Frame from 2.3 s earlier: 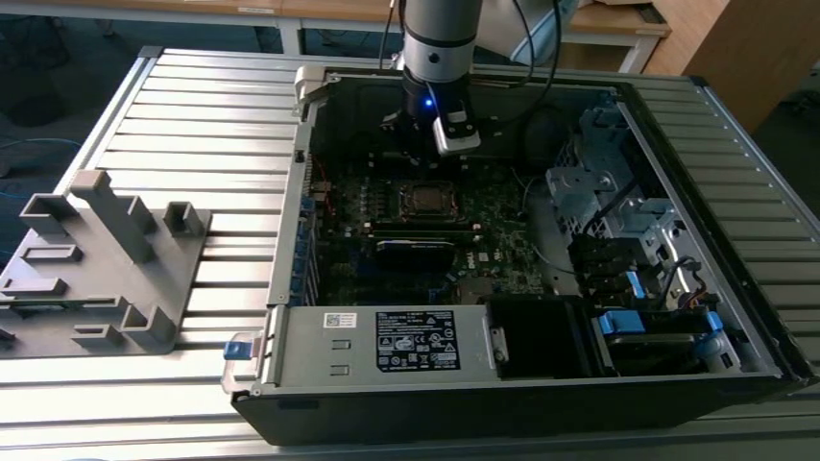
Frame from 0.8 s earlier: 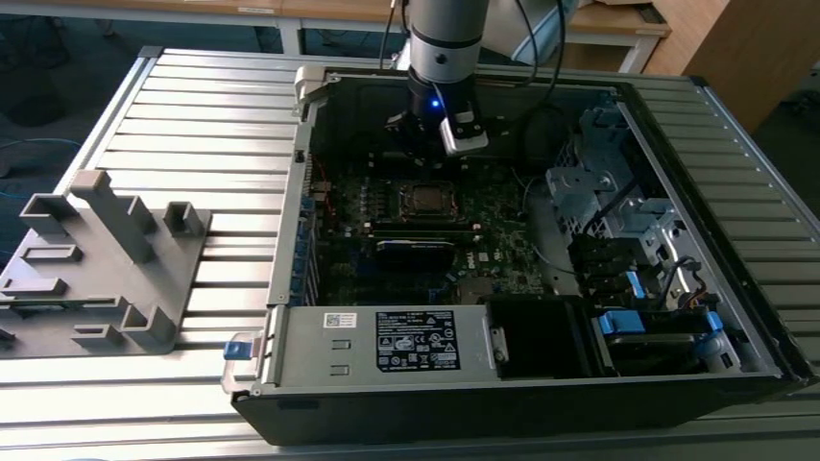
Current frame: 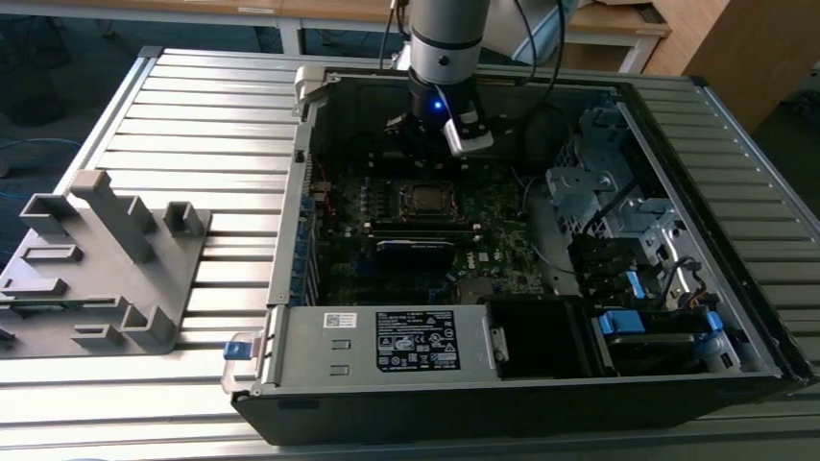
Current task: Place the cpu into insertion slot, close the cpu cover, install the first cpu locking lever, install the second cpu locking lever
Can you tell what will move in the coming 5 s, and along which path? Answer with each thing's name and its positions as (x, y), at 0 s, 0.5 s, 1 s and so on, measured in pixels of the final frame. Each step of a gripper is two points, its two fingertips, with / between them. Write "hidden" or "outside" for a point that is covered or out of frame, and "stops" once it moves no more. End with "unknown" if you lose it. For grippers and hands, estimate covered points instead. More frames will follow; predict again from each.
gripper: (431, 179)/(430, 179) (431, 182)/(431, 182) (432, 186)/(431, 186) stops

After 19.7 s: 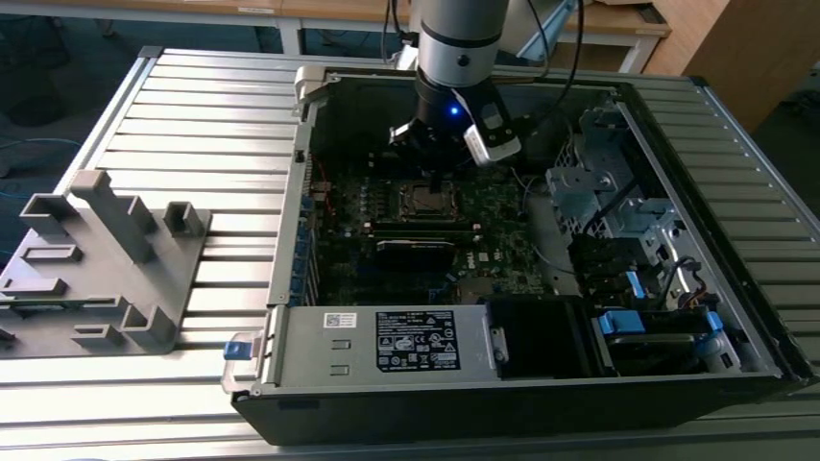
gripper: (438, 190)/(438, 190) (439, 194)/(438, 194) (440, 198)/(439, 198) (440, 201)/(440, 201) (439, 202)/(438, 202) (434, 204)/(433, 204) (430, 206)/(429, 206) stops

